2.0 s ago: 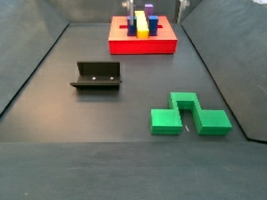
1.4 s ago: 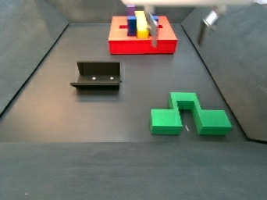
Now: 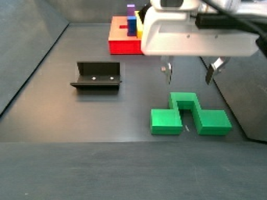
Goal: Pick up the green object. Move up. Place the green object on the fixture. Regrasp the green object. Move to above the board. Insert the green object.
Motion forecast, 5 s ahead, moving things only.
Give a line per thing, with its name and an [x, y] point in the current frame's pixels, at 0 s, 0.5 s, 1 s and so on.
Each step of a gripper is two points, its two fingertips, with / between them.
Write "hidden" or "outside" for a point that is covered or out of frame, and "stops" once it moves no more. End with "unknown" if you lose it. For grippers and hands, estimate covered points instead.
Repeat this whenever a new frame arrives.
gripper: [167, 82]/[205, 83] [167, 88]/[203, 89] [165, 90]/[201, 90] [165, 90]/[201, 91] [165, 93]/[201, 94] [163, 93]/[197, 95] [163, 94]/[197, 96] [163, 96]/[198, 98] [162, 95]/[196, 97] [159, 94]/[193, 97] [158, 94]/[192, 96]

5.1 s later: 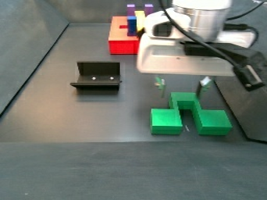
green arch-shaped block: [190, 115] [194, 116] [194, 116] [194, 116] [194, 116] [194, 116] [194, 115] [194, 114] [195, 113] [198, 107] [197, 91]
gripper: [161, 94]/[195, 96] [172, 102]/[205, 103] [170, 104]/[204, 107] [172, 102]/[207, 106] [172, 102]/[207, 106] [171, 100]/[206, 104] [181, 101]/[196, 103] [182, 100]/[197, 101] [180, 98]/[195, 100] [183, 96]/[198, 98] [185, 80]/[201, 82]

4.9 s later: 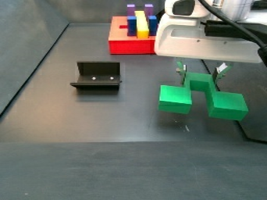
green arch-shaped block: [202, 97] [178, 65] [159, 46] [148, 39] [138, 34] [127, 39] [116, 43] [101, 52] [93, 57] [92, 63] [91, 67]
gripper: [187, 82]/[203, 84] [167, 52]/[183, 54] [151, 32]/[166, 34] [141, 22]/[156, 24] [131, 17]/[147, 18] [118, 24]/[133, 25] [109, 28]/[123, 30] [97, 37]/[111, 39] [88, 42]/[102, 44] [86, 47]/[100, 49] [84, 53]/[98, 54]

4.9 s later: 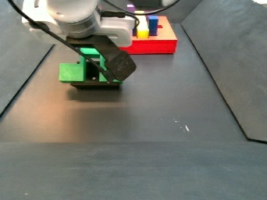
gripper: [85, 52]/[98, 53] [85, 54]/[98, 54] [80, 53]/[105, 54] [76, 52]/[106, 53] [78, 50]/[108, 52] [70, 41]/[101, 46] [70, 42]/[101, 46] [72, 40]/[102, 45] [73, 42]/[103, 46] [76, 48]/[107, 49] [73, 47]/[104, 48]

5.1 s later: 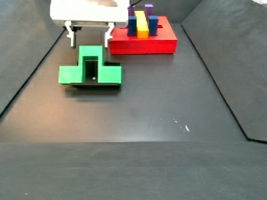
green arch-shaped block: [91, 67] [89, 67] [89, 67] [88, 67] [87, 67] [87, 66] [88, 64] [81, 45] [68, 1] hidden hidden
gripper: [74, 47]/[104, 48] [73, 53]/[103, 54] [72, 57]/[102, 57] [73, 58]/[103, 57] [81, 57]/[95, 57] [80, 56]/[94, 56] [82, 56]/[95, 56] [74, 34]/[89, 34] outside outside outside

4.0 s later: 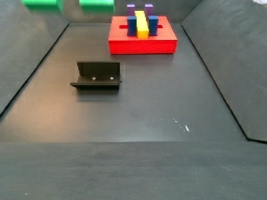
green arch-shaped block: [68, 1] hidden hidden hidden hidden [143, 0] [142, 3] [141, 7] [141, 10] [141, 13] [141, 15]
gripper: outside outside outside outside outside outside outside outside outside [134, 1]/[145, 2] [135, 4]/[145, 4]

